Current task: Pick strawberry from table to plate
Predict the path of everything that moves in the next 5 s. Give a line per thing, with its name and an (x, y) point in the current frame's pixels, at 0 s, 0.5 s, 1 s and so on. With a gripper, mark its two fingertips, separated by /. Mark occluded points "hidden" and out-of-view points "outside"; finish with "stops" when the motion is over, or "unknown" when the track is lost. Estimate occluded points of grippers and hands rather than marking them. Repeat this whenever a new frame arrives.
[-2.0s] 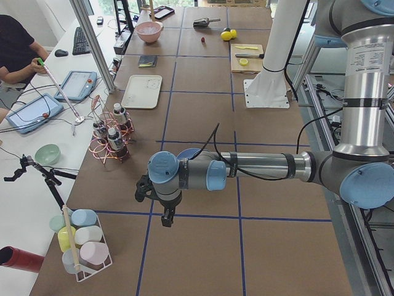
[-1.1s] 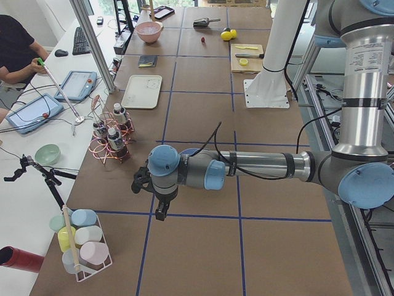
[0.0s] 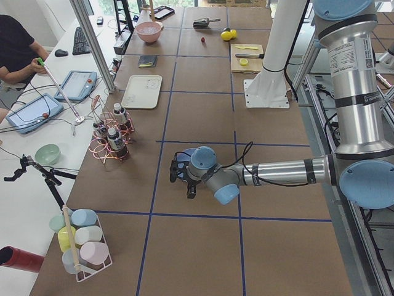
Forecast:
blue plate: (195, 165) (195, 165) (195, 165) (195, 165) (196, 164) (195, 158) (189, 134) (184, 110) (184, 95) (193, 93) (202, 90)
robot's left gripper: (189, 193)/(190, 175) (190, 190)/(191, 174) (190, 190)/(191, 175) (190, 189)/(191, 177) (191, 185)/(191, 181) (193, 176)/(193, 175) (182, 156)/(182, 155) (177, 123)/(177, 122) (195, 101)/(194, 100) (207, 98)/(207, 97) (208, 100)/(208, 99)
robot's right gripper: outside outside outside outside outside outside (189, 3)/outside (186, 13)/(187, 9) (188, 23)/(189, 19) (191, 29)/(193, 25) (193, 31)/(195, 28)

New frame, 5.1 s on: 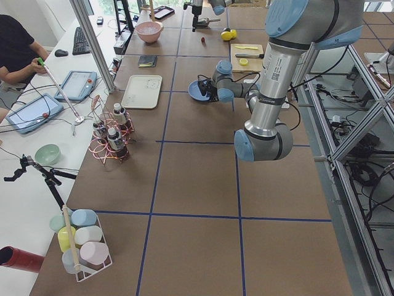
small red strawberry: (203, 40) (203, 40) (203, 40) (203, 40) (203, 40) (202, 40) (202, 39) (201, 38) (197, 37) (198, 53) (199, 68)
robot's left gripper: (209, 100)/(208, 98) (208, 100)/(203, 87) (206, 97)/(201, 85) (205, 98)/(201, 85) (205, 98)/(201, 85) (205, 98)/(201, 85) (205, 98)/(201, 85) (204, 97)/(199, 84) (195, 98)/(191, 85) (185, 106)/(183, 93) (172, 124)/(174, 111)
robot's right gripper: (193, 32)/(195, 28) (198, 38)/(199, 33) (202, 43)/(203, 38) (203, 43)/(203, 38) (202, 43)/(203, 39) (201, 42)/(202, 37) (201, 41)/(201, 39) (200, 39)/(200, 37) (194, 37)/(194, 35) (190, 50)/(191, 48) (198, 72)/(199, 69)

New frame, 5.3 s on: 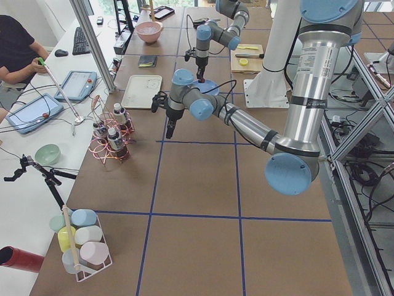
small red strawberry: (200, 79) (201, 88) stops
robot's left gripper: (168, 138)/(171, 125) (163, 147)/(168, 133) (162, 148)/(167, 134) (161, 149)/(166, 134) (158, 153)/(165, 138) (151, 169)/(161, 153) (156, 189)/(166, 171) (163, 206)/(173, 186) (171, 217)/(179, 196) (174, 219)/(182, 198) (173, 220)/(181, 198)
robot's right gripper: (199, 83)/(201, 80) (199, 91)/(200, 88) (199, 92)/(201, 88) (195, 86)/(199, 78) (184, 54)/(187, 47) (180, 27)/(181, 21) (190, 9)/(187, 3) (200, 3)/outside stops

